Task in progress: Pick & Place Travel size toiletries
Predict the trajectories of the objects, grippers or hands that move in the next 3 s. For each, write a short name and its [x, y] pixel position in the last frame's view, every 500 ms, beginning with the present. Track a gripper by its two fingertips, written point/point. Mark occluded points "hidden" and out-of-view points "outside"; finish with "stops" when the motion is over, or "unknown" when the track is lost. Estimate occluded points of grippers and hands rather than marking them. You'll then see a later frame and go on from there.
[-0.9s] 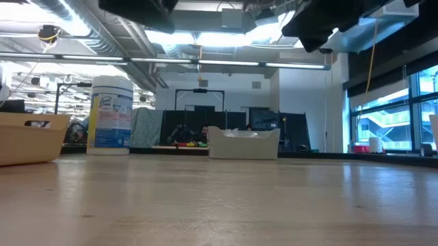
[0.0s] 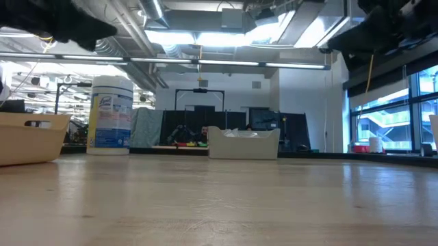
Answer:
robot's left gripper: [116, 31]/[116, 31] [96, 30]/[96, 30] [100, 38]/[100, 38] [108, 46]/[108, 46] stops
robot's right gripper: [328, 45]/[328, 45] [338, 42]/[338, 42] [340, 58]/[340, 58] [354, 59]/[354, 59] [357, 67]/[354, 69] stops

